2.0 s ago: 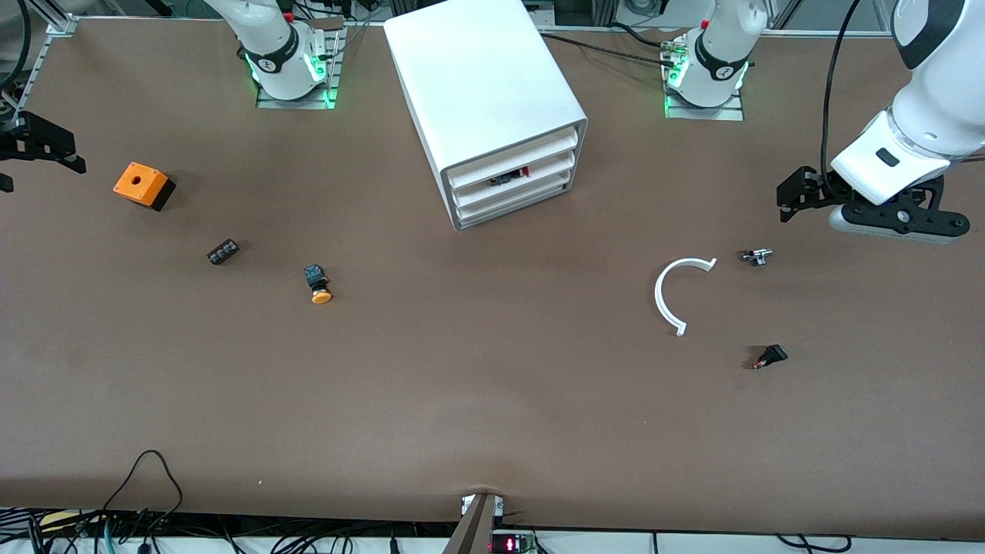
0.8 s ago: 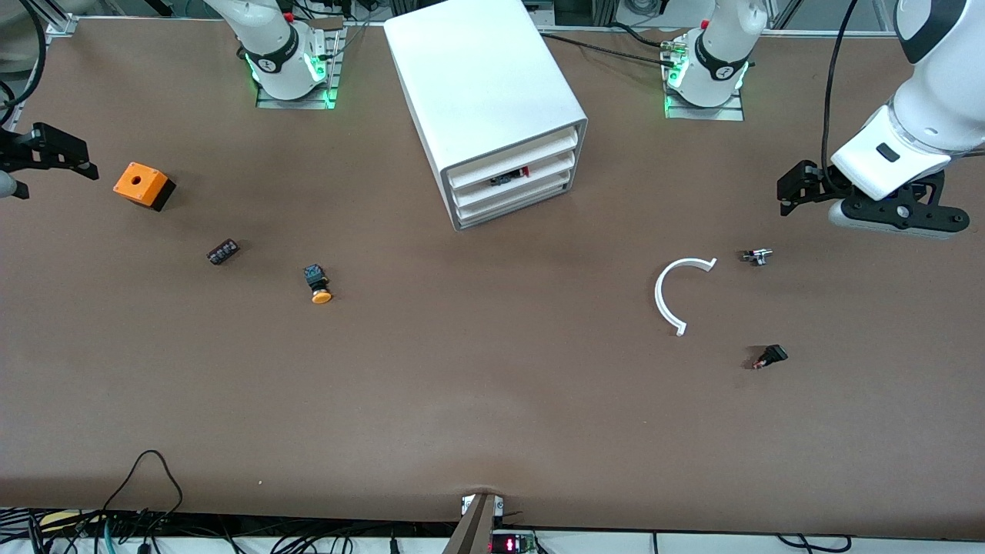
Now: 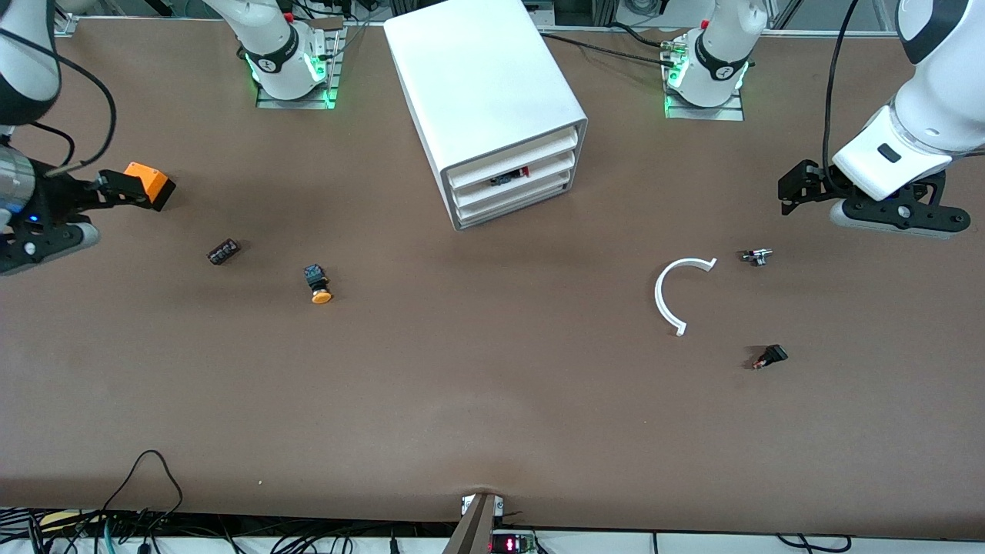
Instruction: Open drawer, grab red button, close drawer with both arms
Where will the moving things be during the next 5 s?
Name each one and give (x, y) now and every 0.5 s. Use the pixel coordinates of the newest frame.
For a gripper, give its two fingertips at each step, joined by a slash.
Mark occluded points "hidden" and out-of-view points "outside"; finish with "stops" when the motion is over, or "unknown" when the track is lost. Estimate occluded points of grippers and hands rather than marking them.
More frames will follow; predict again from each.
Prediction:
robot's left gripper: (785, 210)/(849, 218) (779, 207)/(842, 216) (708, 165)/(760, 182) (636, 176)/(663, 202) (598, 198)/(609, 224) (574, 199)/(578, 220) (557, 178)/(557, 196) (550, 172)/(547, 187) (543, 173)/(542, 179) (543, 174)/(542, 179) (548, 197)/(547, 201)
robot's right gripper: (92, 223)/(147, 204) (98, 227)/(152, 208) (103, 228)/(157, 208) (107, 234)/(161, 213) (117, 247)/(170, 225) (167, 272)/(218, 244) (202, 276)/(251, 245) (218, 282)/(267, 250) (250, 288)/(297, 256) (251, 291)/(298, 259) (251, 304)/(300, 272)

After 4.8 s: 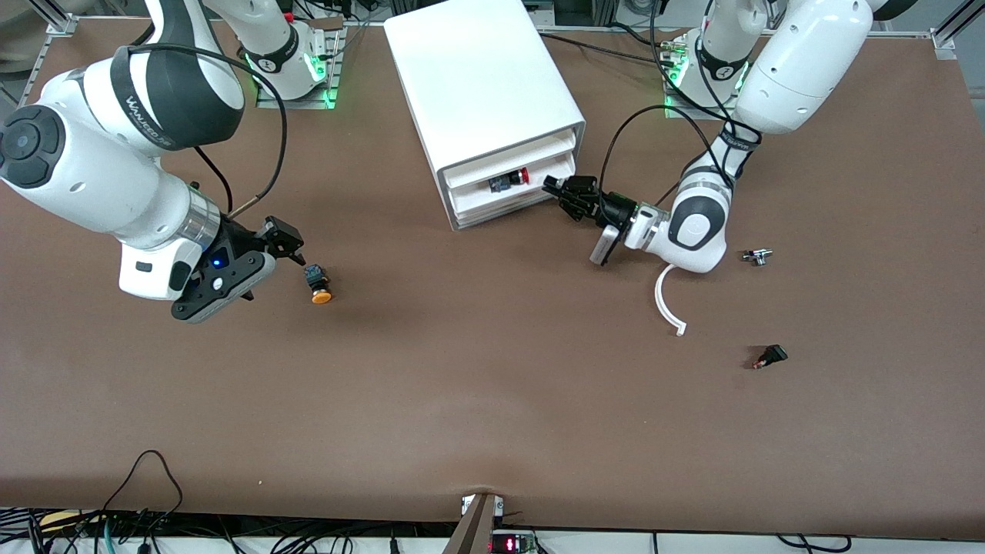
red push button: (509, 180) (517, 199) (525, 217) (531, 232) stops
white drawer: (503, 154) (510, 171) (516, 189) (522, 203) stops
robot's left gripper: (544, 182)/(543, 186) (559, 217)/(559, 220) (570, 234)/(571, 243) (599, 242)/(611, 264) (646, 251)/(675, 274) (705, 260)/(747, 281) (764, 267)/(824, 286) (806, 275)/(872, 291) (821, 264)/(885, 270) (815, 232)/(879, 236) (818, 217)/(884, 223)
robot's right gripper: (250, 295)/(298, 263) (269, 307)/(318, 274) (326, 292)/(370, 253) (398, 267)/(428, 224) (442, 277)/(456, 230) (490, 261)/(491, 216) (513, 251)/(508, 209) (522, 249)/(516, 208) (522, 255)/(516, 215) stops

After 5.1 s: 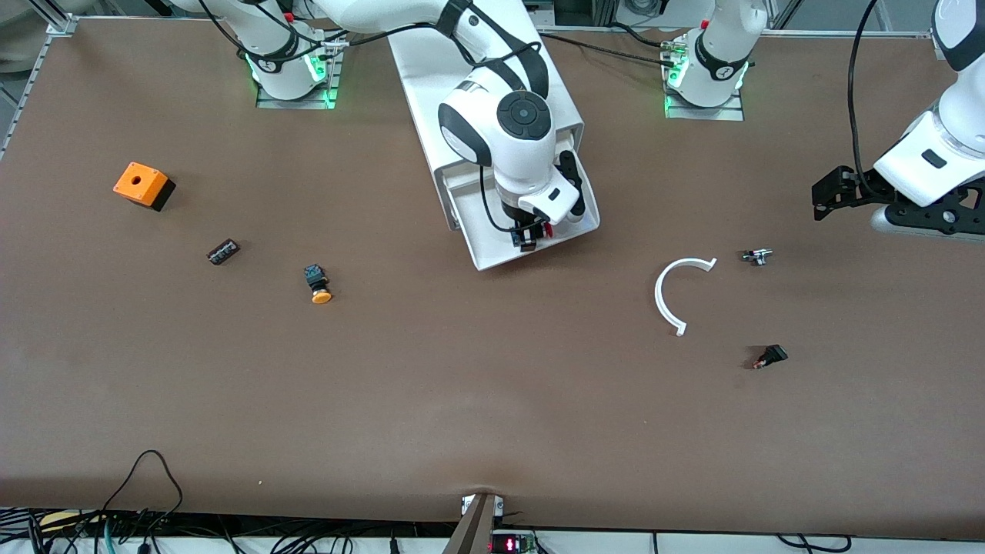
red push button: (531, 232) (531, 232) (531, 232) (540, 227) (523, 220) (441, 264) (341, 314) (311, 321) (347, 310) (334, 302) (290, 295)
white drawer: (522, 203) (522, 203) (522, 203) (522, 203) (522, 203) (522, 203) (522, 203) (522, 203) (522, 203) (515, 184) (505, 156)
robot's left gripper: (818, 216)/(884, 222) (816, 219)/(881, 226) (809, 231)/(874, 238) (809, 231)/(873, 238) (806, 233)/(869, 237) (729, 246)/(783, 233) (616, 265)/(662, 251) (547, 284)/(586, 267) (535, 280)/(574, 264) (523, 249)/(563, 236) (515, 218)/(556, 207)
robot's right gripper: (523, 248)/(519, 221) (521, 246)/(518, 229) (521, 246)/(519, 228) (532, 244)/(529, 226) (513, 235)/(512, 215) (438, 267)/(450, 247) (306, 322)/(328, 307) (272, 317)/(293, 306) (333, 306)/(351, 296) (325, 300)/(343, 293) (262, 299)/(281, 295)

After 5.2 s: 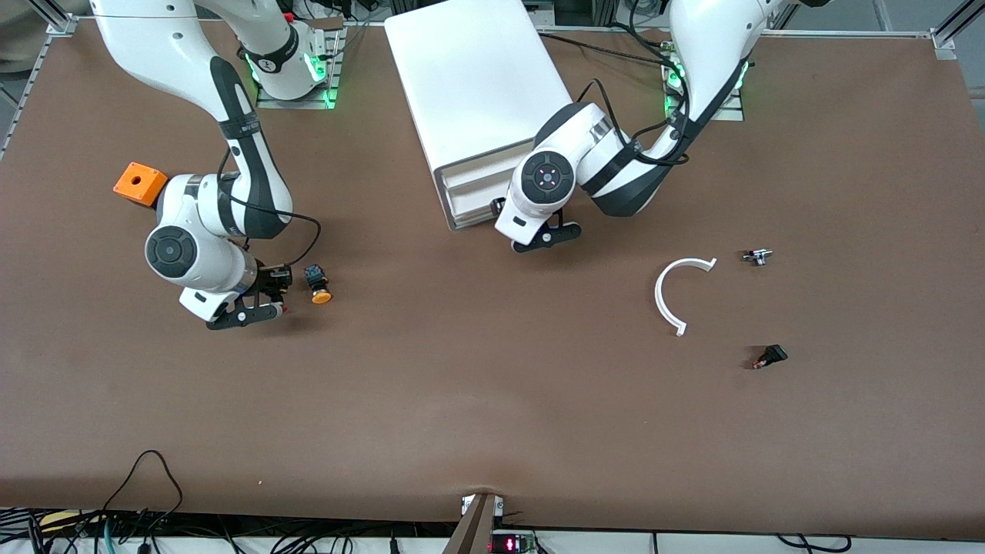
robot's left gripper: (506, 206)/(546, 195) (502, 197)/(542, 186) (510, 209)/(551, 197) (579, 251)/(627, 245) (656, 287)/(709, 291) (741, 290)/(801, 300) (771, 253)/(833, 266) (821, 226)/(887, 235) (808, 208)/(872, 218) stops
robot's right gripper: (263, 288)/(281, 285) (243, 286)/(260, 281) (240, 283)/(257, 278) (231, 288)/(261, 279) (205, 302)/(250, 287) (162, 289)/(215, 269) (124, 266)/(183, 243) (44, 242)/(110, 226) (22, 217)/(87, 203) (4, 194)/(71, 183) (10, 192)/(76, 177)

